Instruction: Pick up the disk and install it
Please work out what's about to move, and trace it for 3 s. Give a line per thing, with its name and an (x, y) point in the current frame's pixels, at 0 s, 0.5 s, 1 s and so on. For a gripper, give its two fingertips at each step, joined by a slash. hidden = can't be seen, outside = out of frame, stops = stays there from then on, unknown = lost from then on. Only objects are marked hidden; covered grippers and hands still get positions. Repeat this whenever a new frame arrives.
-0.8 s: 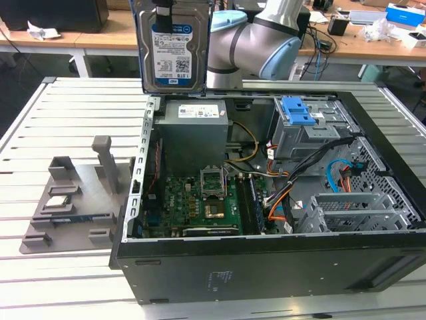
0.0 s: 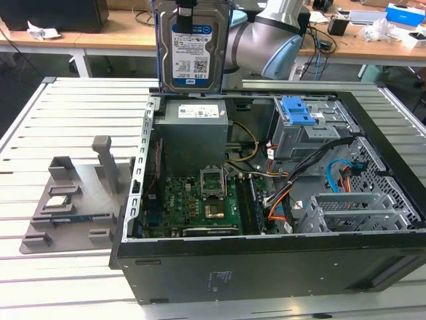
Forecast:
hard disk in blue caddy: (192, 47) (202, 47) (211, 48) (222, 48) (236, 49) (248, 49) (258, 49)
robot gripper: (184, 33)/(185, 27) (195, 33)/(195, 28) (205, 33)/(205, 28) (217, 34)/(217, 29) (233, 35)/(232, 29) (246, 35)/(246, 30) (256, 35)/(256, 30)

